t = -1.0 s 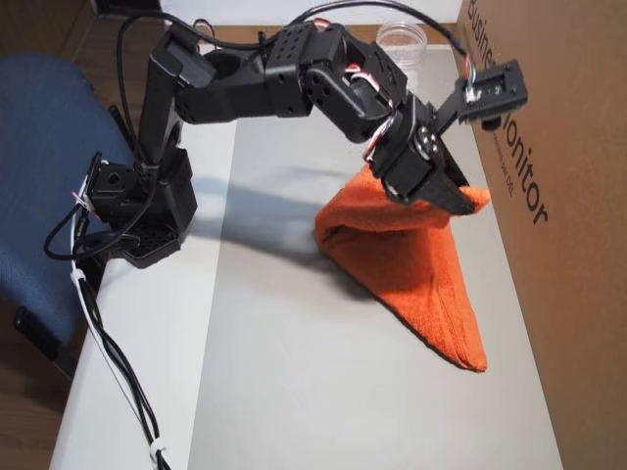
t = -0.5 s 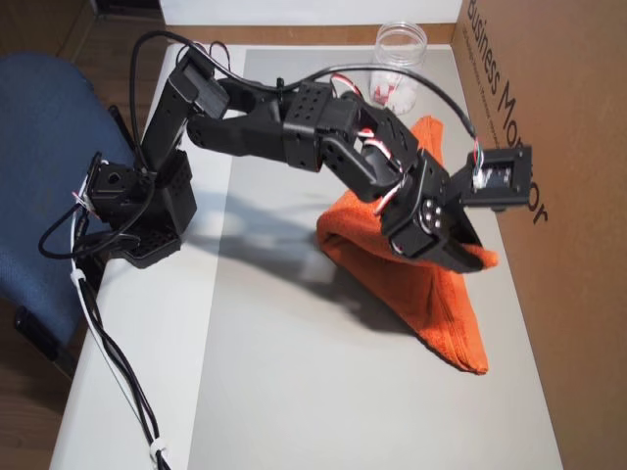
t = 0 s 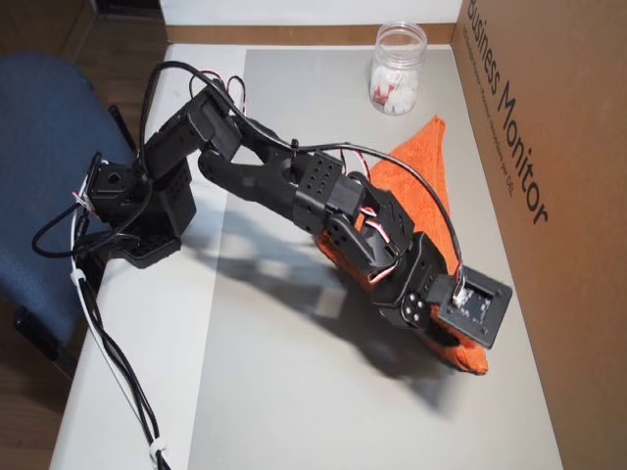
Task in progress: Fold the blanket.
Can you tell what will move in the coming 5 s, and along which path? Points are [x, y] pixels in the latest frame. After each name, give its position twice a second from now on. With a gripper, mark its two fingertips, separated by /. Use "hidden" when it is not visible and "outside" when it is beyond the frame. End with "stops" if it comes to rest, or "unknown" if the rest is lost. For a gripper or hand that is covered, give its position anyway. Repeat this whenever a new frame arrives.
black robot gripper: [459, 344]/[464, 335] [459, 364]/[466, 348] [458, 384]/[468, 360] [467, 385]/[476, 358] [490, 358]/[494, 333] [483, 305]/[485, 286] [455, 236]/[457, 223] [427, 167]/[429, 161] [378, 116]/[380, 109] [337, 99]/[339, 92] [300, 126]/[302, 119]

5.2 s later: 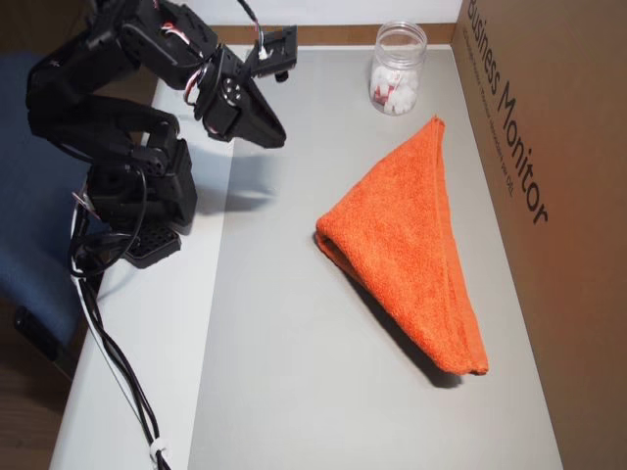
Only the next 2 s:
black robot gripper: [283, 144]/[285, 138] [263, 180]/[265, 174] [258, 196]/[261, 190] [253, 211]/[257, 205] [249, 227]/[253, 220]

